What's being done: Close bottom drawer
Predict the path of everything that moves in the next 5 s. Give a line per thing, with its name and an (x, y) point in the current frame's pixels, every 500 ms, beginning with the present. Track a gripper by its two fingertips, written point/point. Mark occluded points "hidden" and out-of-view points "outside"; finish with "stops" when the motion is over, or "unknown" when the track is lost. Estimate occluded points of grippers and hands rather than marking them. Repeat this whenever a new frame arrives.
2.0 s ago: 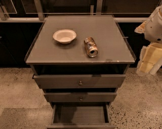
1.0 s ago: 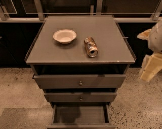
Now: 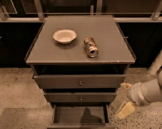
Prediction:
robot gripper: (121, 84)/(117, 118) (118, 89)/(113, 121) (116, 93)/(108, 124) (113, 99)/(103, 126) (109, 106)/(99, 128) (107, 110)/(97, 128) (104, 112)/(96, 128) (99, 117)/(95, 125) (94, 121)/(91, 127) (88, 125)/(87, 128) (85, 126)/(85, 128)

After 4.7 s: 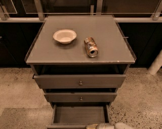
gray wooden drawer: (81, 117) (81, 117) (81, 116) (81, 116) (81, 115) (81, 115) (81, 114) (81, 112) (81, 110) stops
robot gripper: (86, 127)/(86, 128) (85, 126)/(85, 128) (83, 126)/(83, 128) (83, 125)/(82, 128) (83, 122)/(83, 125) (83, 123)/(83, 126) (82, 124)/(82, 126) (83, 119)/(83, 121) (84, 113)/(83, 115) (84, 112)/(84, 115) (85, 112)/(84, 114)

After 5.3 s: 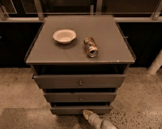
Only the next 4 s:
robot gripper: (84, 110)/(83, 112) (84, 109)/(84, 111) (84, 108)/(84, 110) (86, 108)/(85, 110) (91, 108)/(91, 110) (95, 109)/(94, 111) (96, 109)/(95, 111) (98, 109)/(94, 113) (105, 107)/(91, 116)

